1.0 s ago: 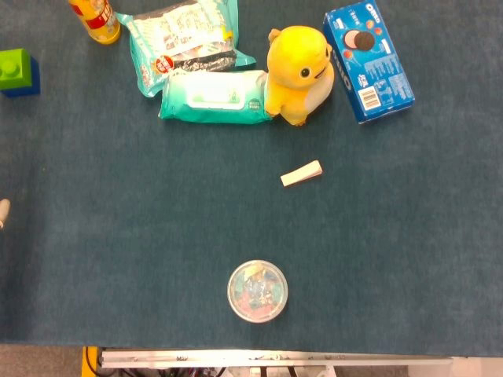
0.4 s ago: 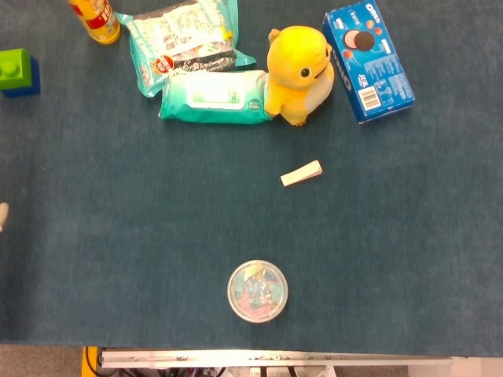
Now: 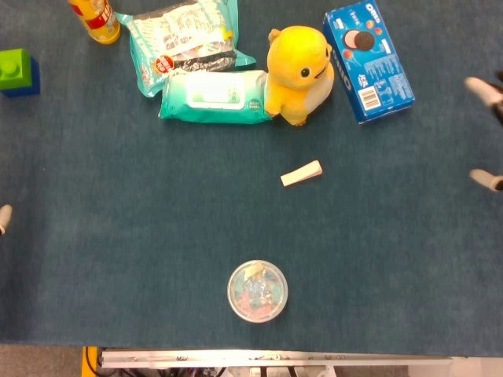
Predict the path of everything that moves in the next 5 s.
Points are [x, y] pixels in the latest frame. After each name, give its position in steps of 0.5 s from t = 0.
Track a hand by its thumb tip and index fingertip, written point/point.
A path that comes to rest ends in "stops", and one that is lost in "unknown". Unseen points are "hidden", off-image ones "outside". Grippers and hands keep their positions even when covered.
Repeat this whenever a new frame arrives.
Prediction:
left robot hand: [8, 207]/[0, 147] [4, 214]/[0, 153] [4, 217]/[0, 157] [5, 218]/[0, 157] [3, 218]/[0, 158] [2, 221]/[0, 160] stops
right robot hand: [473, 174]/[468, 82] [381, 160]/[360, 68] [319, 128]/[292, 37] [281, 108]/[256, 20] [250, 103]/[237, 20] [259, 105]/[244, 25] [257, 96]/[242, 13] [268, 96]/[255, 14] stops

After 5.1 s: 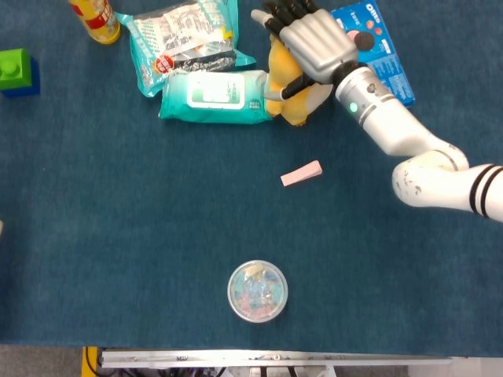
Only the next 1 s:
right robot hand: [266, 95]/[254, 14] [271, 94]/[259, 9] [389, 104]/[369, 8]

